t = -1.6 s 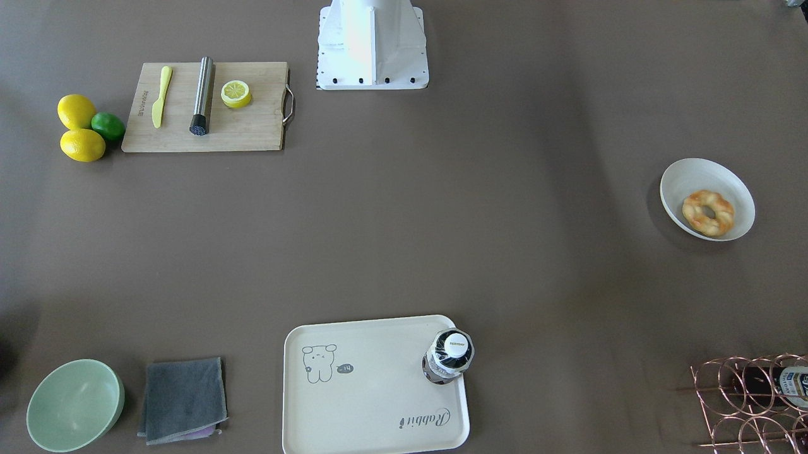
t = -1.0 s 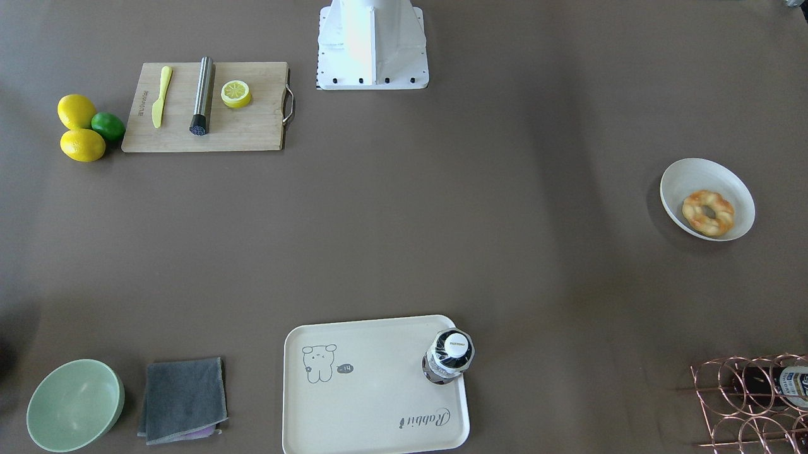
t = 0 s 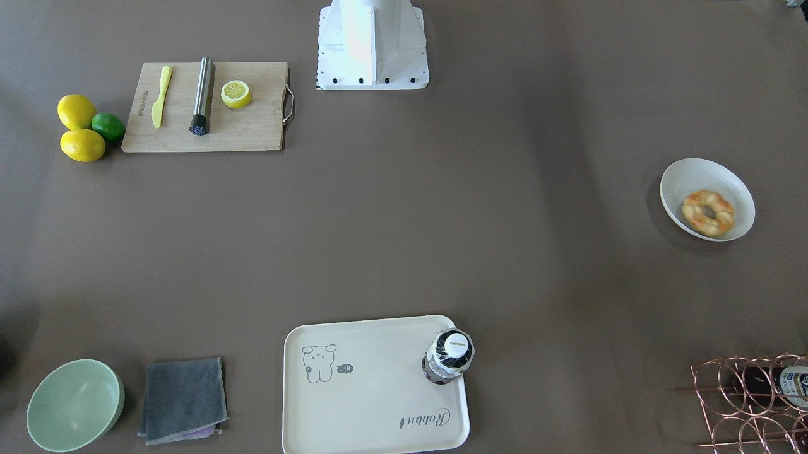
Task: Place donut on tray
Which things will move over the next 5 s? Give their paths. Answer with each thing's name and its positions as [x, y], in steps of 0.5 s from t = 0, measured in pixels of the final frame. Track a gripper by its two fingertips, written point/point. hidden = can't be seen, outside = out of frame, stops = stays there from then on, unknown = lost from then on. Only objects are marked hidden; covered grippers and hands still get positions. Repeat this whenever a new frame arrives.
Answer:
white plate: [707, 199] [707, 199] [707, 199] [707, 199] [707, 199] [707, 199] [707, 199] [707, 199] [707, 199] [710, 201] [681, 202]
golden twisted donut: [708, 213] [708, 213] [708, 213] [708, 213] [708, 213] [708, 213] [708, 213] [708, 213] [708, 213] [712, 214] [684, 216]
robot's left gripper: outside outside outside outside outside/[792, 172] [807, 201]/[768, 199] [787, 208]/[751, 206] [771, 211]/[739, 208] [764, 210]/[741, 209] [754, 210]/[737, 209] [733, 214]/[729, 214]

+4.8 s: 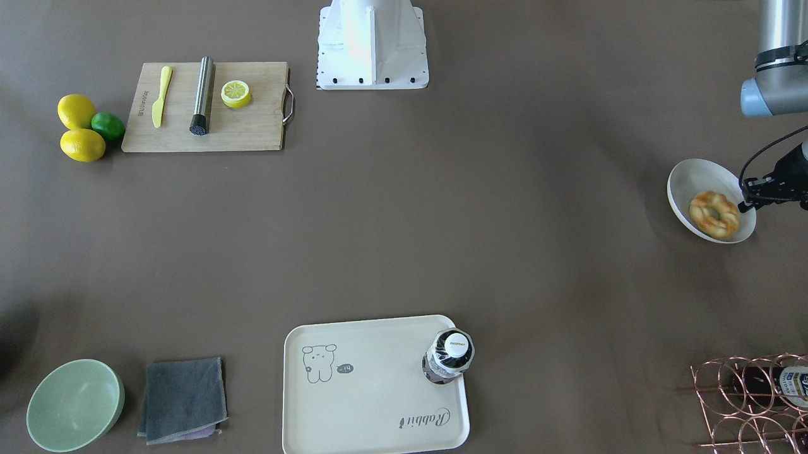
white plate: [712, 202] [647, 202] [582, 202] [509, 201] [433, 200] [378, 195] [362, 185] [363, 185] [364, 184] [365, 183] [355, 196]
golden twisted donut: [715, 216] [652, 217] [589, 218] [517, 218] [444, 217] [391, 211] [375, 202] [375, 201] [376, 201] [376, 201] [376, 229]
robot's left gripper: [744, 211]/[737, 211] [719, 215]/[717, 215] [672, 206]/[670, 206] [531, 193]/[530, 193] [434, 184]/[433, 184] [418, 178]/[416, 178] [417, 175]/[415, 175] [418, 175]/[416, 175] [415, 174]/[414, 174] [422, 176]/[409, 176] [447, 180]/[409, 182]
robot's right gripper: outside outside [63, 228]/[13, 238] [180, 227]/[132, 233] [293, 199]/[247, 203] [338, 179]/[295, 183] [329, 183]/[292, 185] [316, 188]/[296, 189] [308, 185]/[306, 185] [309, 187]/[306, 187] [280, 216]/[278, 216]

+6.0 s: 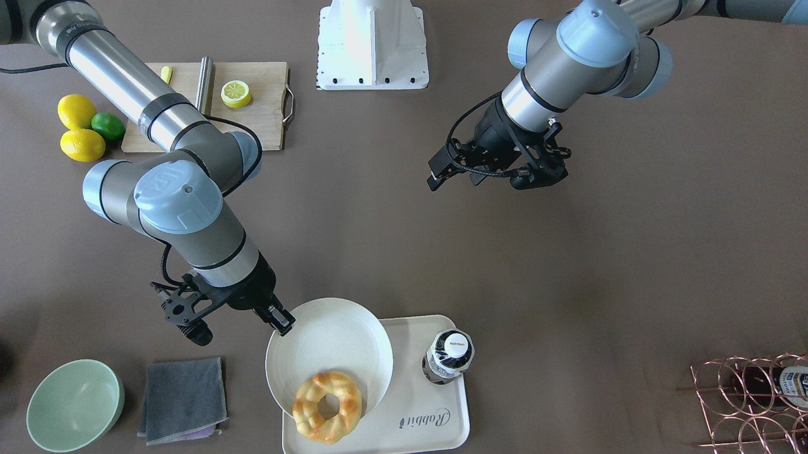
white plate: [330, 361] [349, 375] [353, 379] [355, 381] stops
golden twisted donut: [327, 406] [340, 418] [342, 420] stops
robot's left gripper: [469, 182]/[430, 186] [473, 184]/[434, 189] [475, 186]/[436, 190] [490, 188]/[451, 195] [545, 192]/[501, 193] [659, 200]/[605, 189] [776, 203]/[717, 190] outside/[807, 165] outside outside outside
robot's right gripper: [285, 331]/[284, 330] [312, 342]/[311, 341] [320, 343]/[318, 341] [320, 359]/[299, 335] [210, 336]/[170, 319] [56, 310]/[6, 313] outside outside outside stops

